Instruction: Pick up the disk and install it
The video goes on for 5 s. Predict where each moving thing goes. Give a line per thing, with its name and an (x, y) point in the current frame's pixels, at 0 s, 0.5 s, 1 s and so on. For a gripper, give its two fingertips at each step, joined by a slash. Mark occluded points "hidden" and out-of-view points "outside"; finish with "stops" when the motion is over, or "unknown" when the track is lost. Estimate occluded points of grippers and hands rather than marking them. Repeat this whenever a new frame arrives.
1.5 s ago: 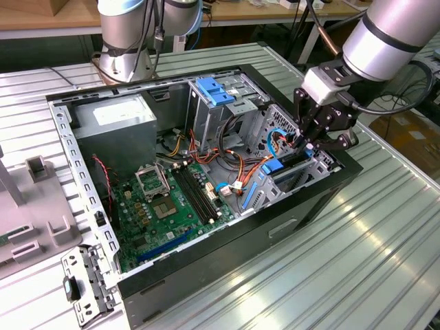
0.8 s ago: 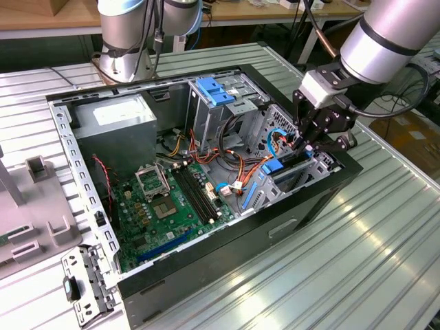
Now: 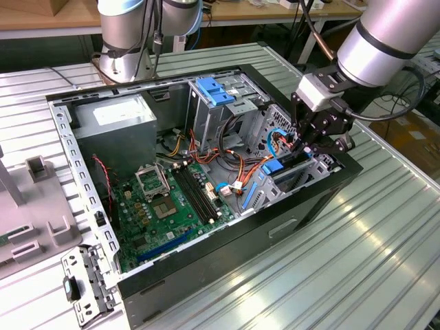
gripper: (300, 148)/(302, 151) (299, 149)/(301, 152) (299, 144)/(304, 150) (304, 145)/(305, 146) (304, 147)/(304, 147) (304, 147)/(305, 147) (307, 144)/(307, 144) (311, 141)/(311, 141) (314, 138)/(314, 138) stops

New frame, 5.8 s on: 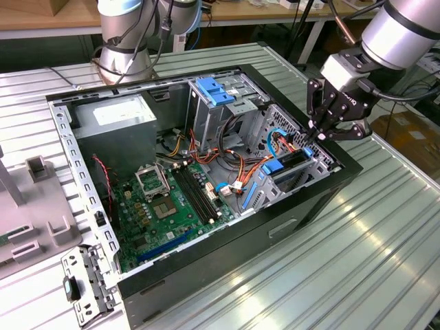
gripper: (316, 137)/(316, 137) (312, 133)/(319, 141) (312, 131)/(321, 142) (314, 126)/(324, 137) (317, 122)/(326, 133) (318, 120)/(328, 131) (316, 120)/(326, 131) (310, 123)/(319, 134) (301, 124)/(310, 135) (296, 127)/(305, 138) (294, 131)/(303, 142)

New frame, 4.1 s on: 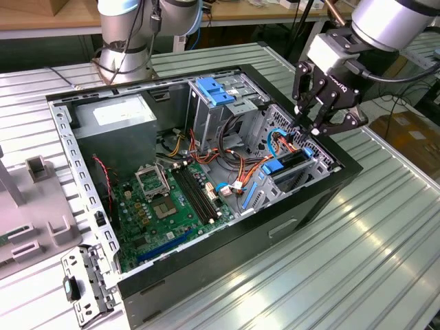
gripper: (300, 124)/(309, 135) (296, 128)/(305, 139) (294, 131)/(303, 142) (294, 131)/(303, 142) (297, 135)/(300, 138) (297, 135)/(300, 138) (297, 135)/(299, 138) (298, 136)/(300, 139) (300, 138)/(302, 140) (301, 139)/(303, 142) (302, 140)/(305, 143)

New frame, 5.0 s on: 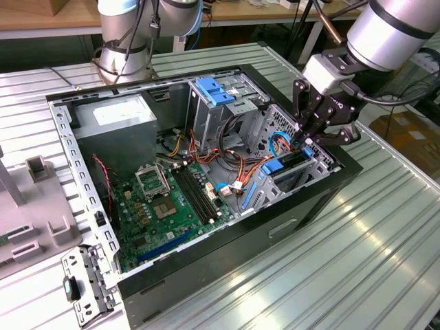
gripper: (302, 140)/(305, 143) (304, 142)/(306, 144) (305, 143)/(307, 146) (307, 145)/(309, 148) (308, 146)/(310, 149) (308, 146)/(310, 149) (308, 147)/(311, 149) (308, 147)/(311, 150) (309, 148)/(311, 151) (309, 149)/(311, 152) (305, 147)/(308, 150)

